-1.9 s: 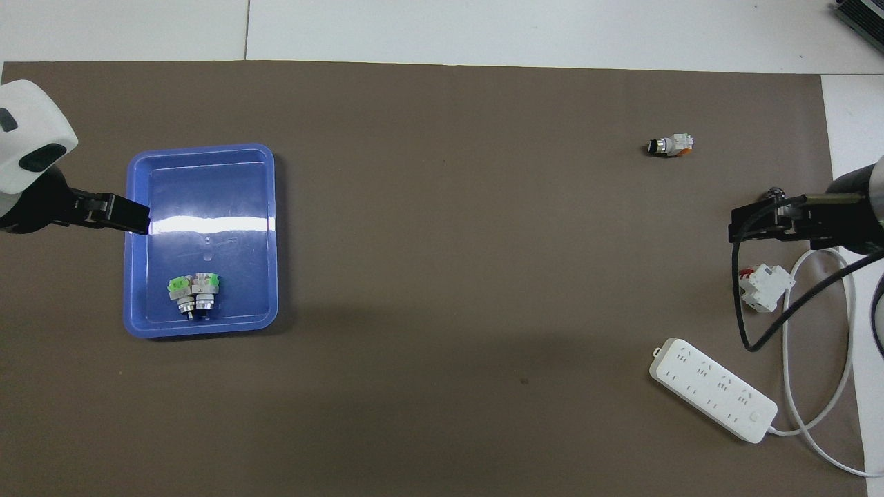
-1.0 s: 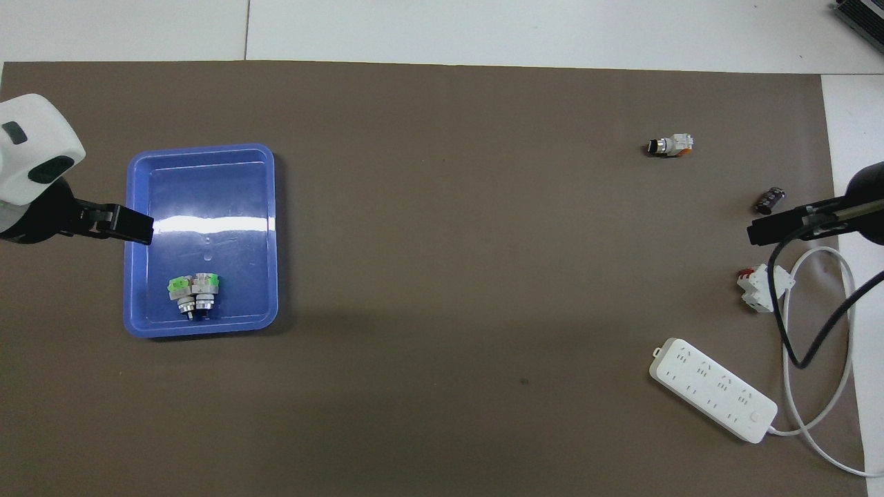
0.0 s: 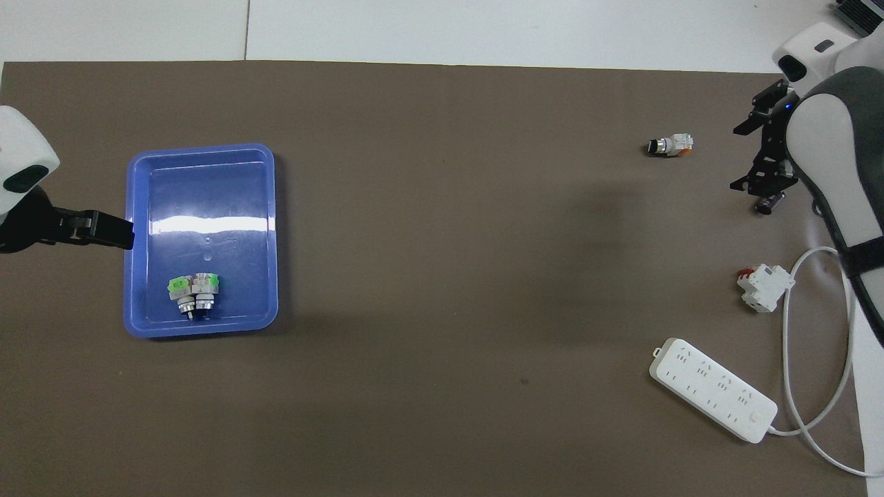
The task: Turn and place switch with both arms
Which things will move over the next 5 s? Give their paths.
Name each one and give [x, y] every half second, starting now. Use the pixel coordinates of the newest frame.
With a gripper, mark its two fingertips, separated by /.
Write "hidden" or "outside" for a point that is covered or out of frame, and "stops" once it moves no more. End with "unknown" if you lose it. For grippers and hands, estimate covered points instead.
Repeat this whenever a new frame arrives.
grey rotary switch with black knob: [671, 145] [671, 145] [671, 145] [671, 145] [671, 145] [672, 145] [659, 148] [604, 195] [552, 223] [475, 239] [420, 253]
robot's left gripper: [126, 240]/[52, 236] [126, 240]/[52, 236] [126, 240]/[52, 236] [126, 240]/[52, 236] [126, 240]/[52, 236] [126, 240]/[52, 236] [126, 240]/[52, 236] [126, 240]/[52, 236] [144, 243]/[71, 236] [243, 225]/[181, 217] [316, 228]/[272, 216]
robot's right gripper: [751, 129]/[746, 182] [720, 118]/[726, 166] [702, 114]/[711, 160] [694, 123]/[703, 167] [684, 124]/[693, 166] [685, 135]/[688, 153] [663, 136]/[667, 155] [622, 187]/[628, 208] [542, 219]/[548, 240] [476, 230]/[481, 255] [422, 241]/[425, 266]

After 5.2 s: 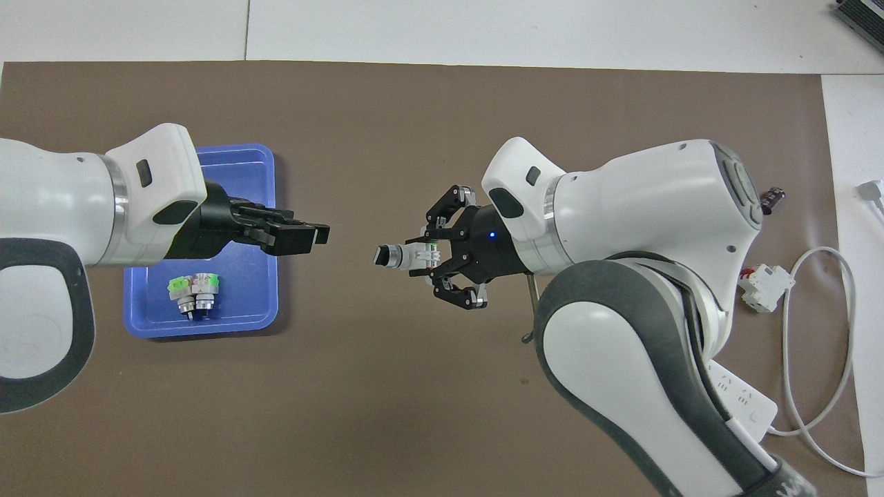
grey rotary switch with black knob: [407, 257] [412, 251] [413, 248] stops
robot's left gripper: [324, 232]/[289, 217] [361, 243]/[336, 228] [387, 254]/[364, 238] [395, 256]/[373, 240] [404, 258]/[382, 241] [404, 253]/[384, 239] [403, 249]/[385, 236] [403, 247]/[386, 234] [389, 243]/[373, 231] [391, 244]/[375, 232] [395, 242]/[381, 231]

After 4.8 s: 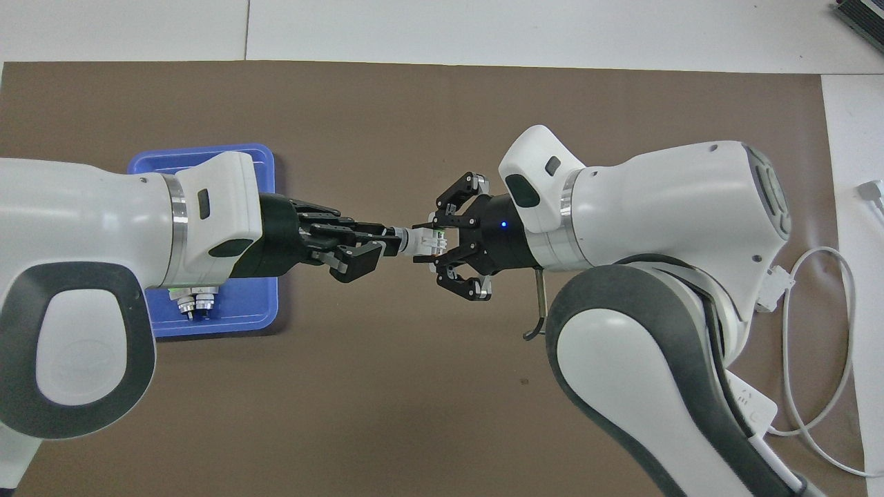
grey rotary switch with black knob: [414, 242] [414, 242] [416, 242] [416, 242] [416, 242] [417, 243] [418, 244] [421, 244] [425, 243] [431, 235] [432, 233]
robot's left gripper: [396, 243]/[380, 231] [394, 241]/[382, 232] [392, 240]/[387, 235] [392, 240]/[387, 236] [393, 239]/[387, 237] [394, 239]/[389, 240] [396, 239]/[390, 242] [399, 241]/[394, 245] [400, 237]/[396, 244] [409, 225]/[406, 233] [409, 225]/[407, 233]
robot's right gripper: [420, 231]/[420, 257] [420, 231]/[420, 257] [421, 231]/[421, 257] [421, 231]/[421, 257] [422, 231]/[422, 257] [423, 232]/[423, 258] [424, 233]/[424, 258] [427, 235]/[427, 261] [428, 234]/[428, 259] [436, 225]/[436, 250] [436, 224]/[436, 250]

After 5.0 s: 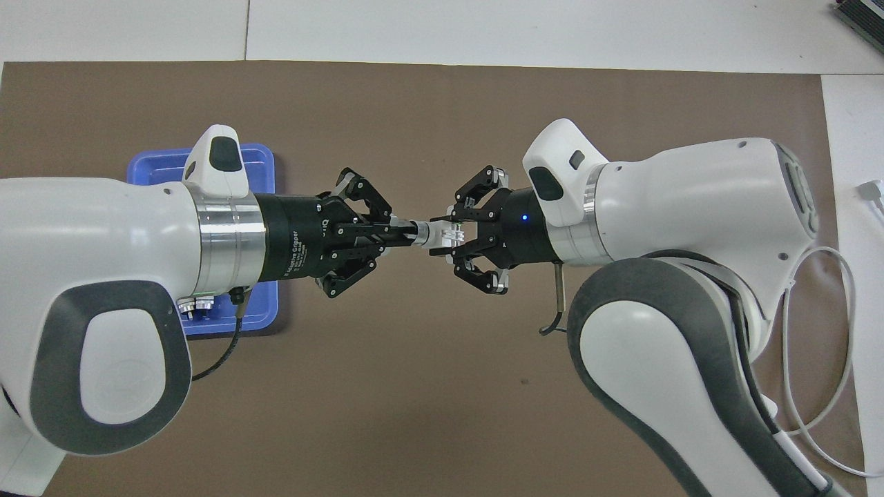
grey rotary switch with black knob: [432, 233] [431, 229] [431, 226] [402, 230] [292, 240] [233, 249] [186, 247] [133, 245] [136, 242] [159, 231] [178, 224]
robot's left gripper: [409, 225]/[407, 233] [419, 223]/[417, 231] [418, 220]/[415, 227] [383, 225]/[379, 230] [272, 235]/[266, 238] [196, 249]/[190, 250] [157, 235]/[151, 236] [113, 245]/[107, 245] [117, 238]/[111, 238] [121, 240]/[102, 239] [129, 234]/[89, 231]
robot's right gripper: [436, 224]/[436, 250] [427, 220]/[427, 272] [428, 213]/[429, 283] [463, 207]/[463, 275] [547, 190]/[536, 254] [640, 166]/[598, 215] [731, 178]/[668, 191] [805, 218]/[732, 209] [825, 225]/[747, 212] [805, 232]/[727, 221] [804, 232]/[726, 221]

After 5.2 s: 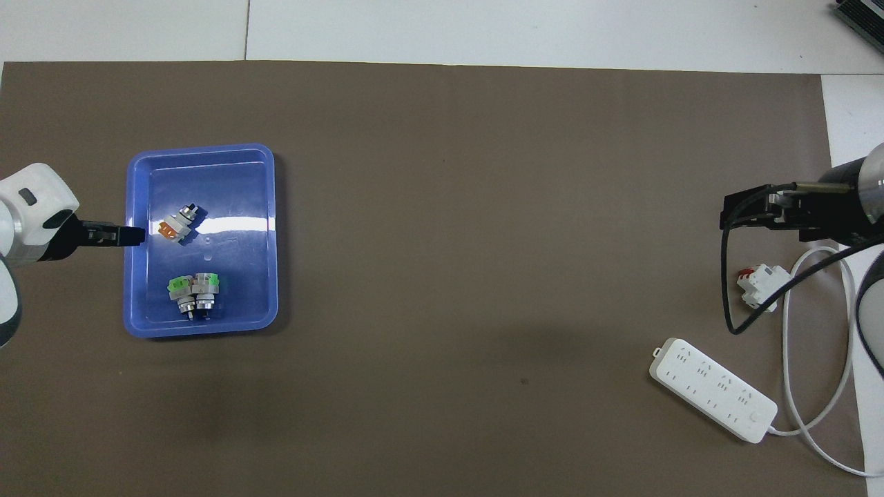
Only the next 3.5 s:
robot's left gripper: [159, 235]/[119, 232] [165, 235]/[114, 231] [149, 247]/[73, 241] [136, 232]/[59, 227] [129, 224]/[51, 221] [113, 213]/[35, 212] [116, 211]/[39, 210] [131, 227]/[54, 223]

